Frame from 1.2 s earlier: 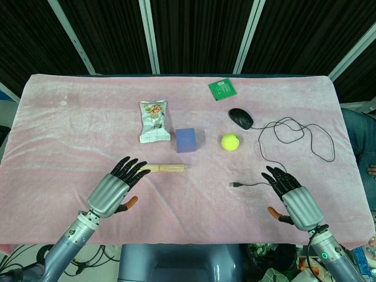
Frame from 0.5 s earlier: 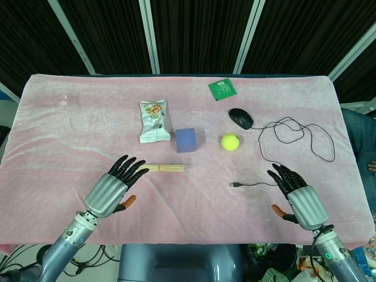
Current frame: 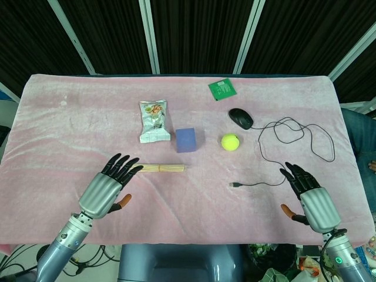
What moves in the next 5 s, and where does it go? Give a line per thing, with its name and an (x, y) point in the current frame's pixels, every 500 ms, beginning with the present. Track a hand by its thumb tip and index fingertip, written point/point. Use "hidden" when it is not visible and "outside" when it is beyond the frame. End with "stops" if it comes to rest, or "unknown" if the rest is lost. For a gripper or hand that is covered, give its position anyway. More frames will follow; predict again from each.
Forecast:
black USB plug of mouse cable: (236, 184) (236, 184) (236, 184) (236, 184) (236, 184) (236, 184) (236, 184) (236, 184) (234, 183) (237, 176) (243, 197)
left robot hand: (130, 194)/(143, 167) (78, 189)/(83, 156) (42, 190)/(40, 158) (40, 191)/(38, 159) (38, 191)/(36, 159) (37, 190)/(35, 158) (37, 190)/(34, 158) (36, 190)/(34, 157) (36, 189)/(33, 157) (35, 189)/(31, 157) (35, 190)/(30, 157)
right robot hand: (282, 205)/(280, 169) (291, 202)/(293, 166) (273, 201)/(271, 167) (253, 193)/(250, 174) (240, 190)/(237, 177) (236, 188)/(234, 179) (236, 187)/(235, 180) (236, 186)/(235, 182) (234, 186)/(234, 182) (239, 180)/(237, 174) (244, 201)/(243, 195)

